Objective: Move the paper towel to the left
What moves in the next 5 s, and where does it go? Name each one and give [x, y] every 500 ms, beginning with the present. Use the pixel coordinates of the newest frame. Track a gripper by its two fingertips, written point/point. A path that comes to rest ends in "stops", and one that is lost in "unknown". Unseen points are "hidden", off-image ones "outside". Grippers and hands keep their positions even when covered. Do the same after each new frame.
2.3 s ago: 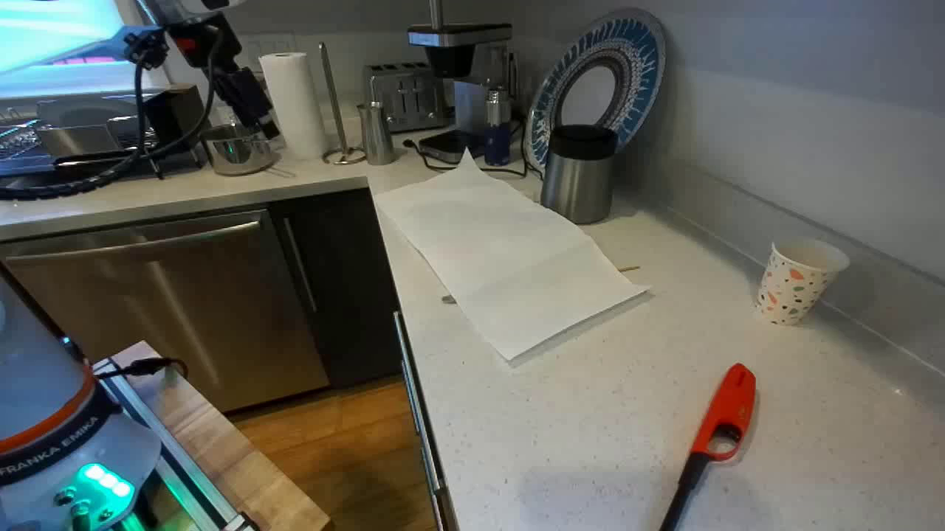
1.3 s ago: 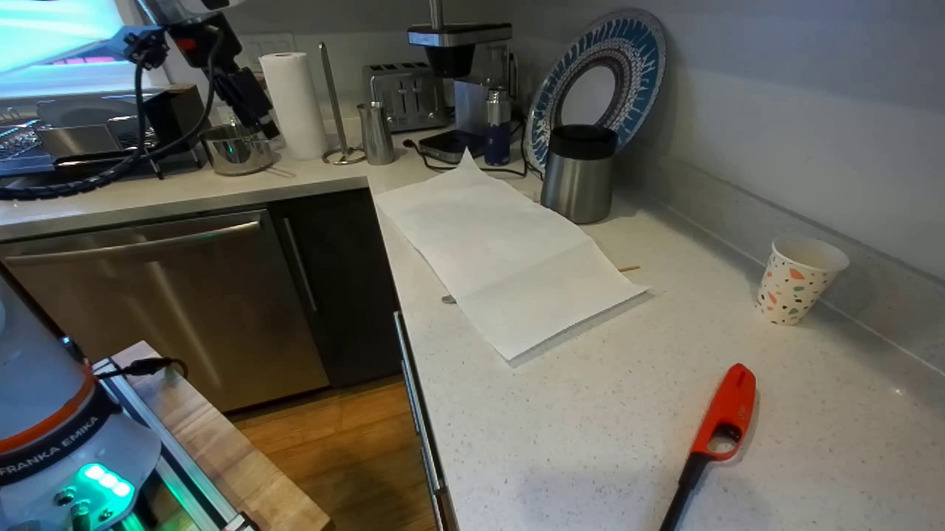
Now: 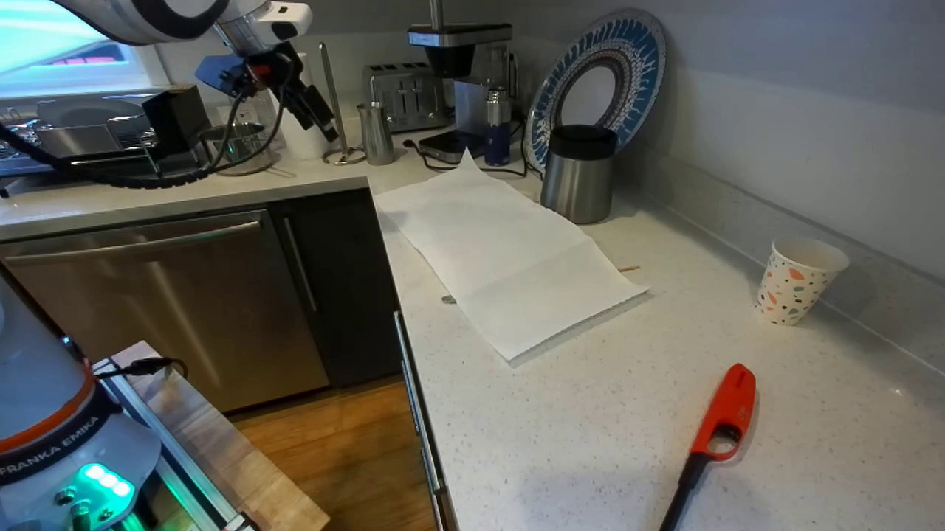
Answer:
gripper: [334, 139]/[311, 128] [371, 145]/[350, 145] [372, 160]/[356, 166] [374, 161]/[358, 166] [363, 171]/[352, 174] [367, 180]/[362, 178] [380, 181]/[377, 179] [385, 187]/[384, 187] [392, 190]/[391, 190] stops

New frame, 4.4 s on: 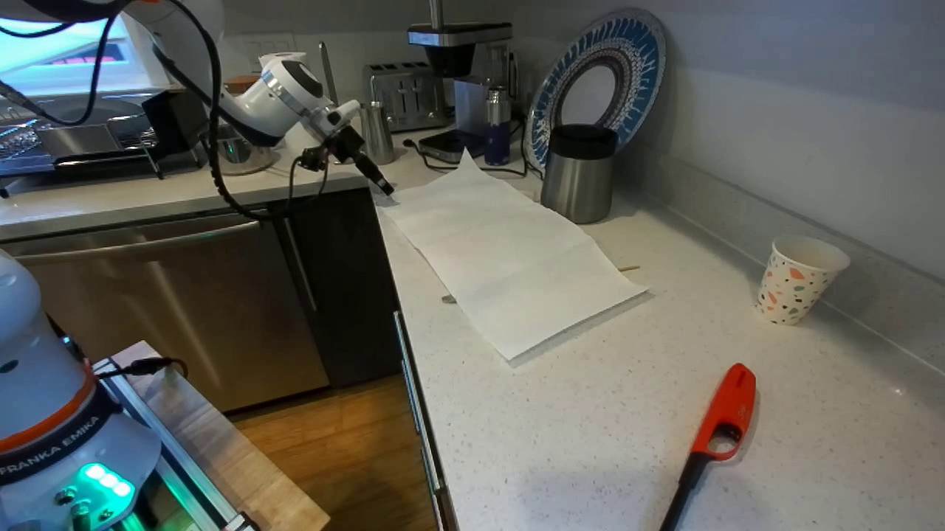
white paper towel sheet: [499, 248] [499, 248] [499, 248] [496, 244] [486, 233] [457, 204] [428, 180] [399, 161] [380, 142] [379, 126] [387, 128]
gripper: [393, 191]/[392, 191] [392, 190]/[391, 190] [395, 195]/[394, 195] [396, 195]/[396, 195] [402, 145]/[402, 145] [383, 107]/[382, 107] [382, 108]/[382, 108] [352, 79]/[352, 79] [350, 50]/[350, 50] [360, 23]/[359, 22] [376, 32]/[375, 31]

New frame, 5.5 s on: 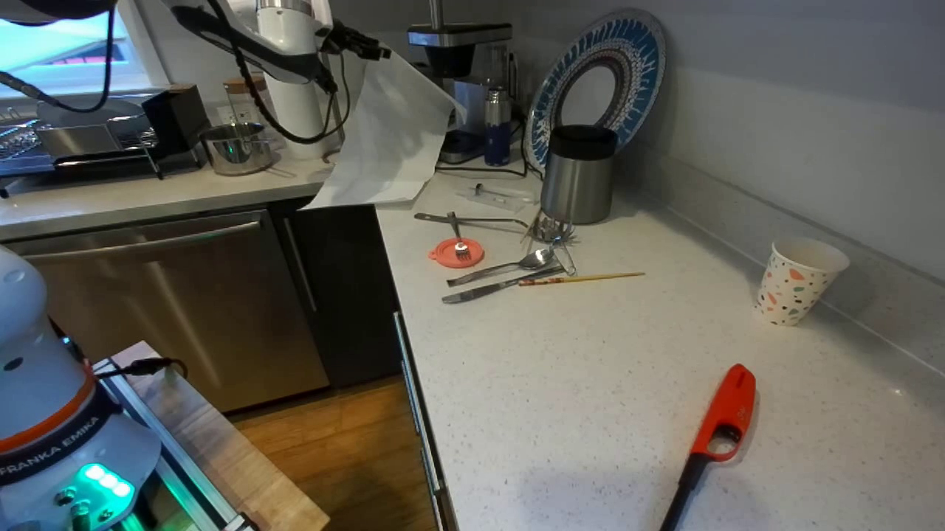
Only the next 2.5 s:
white paper towel sheet: [388, 137] [386, 154] [388, 158] stops
gripper: [389, 50]/[377, 42] [390, 61]/[377, 45] [366, 48]/[356, 31] [344, 55]/[340, 43] [325, 45]/[313, 35] [325, 33]/[297, 25]

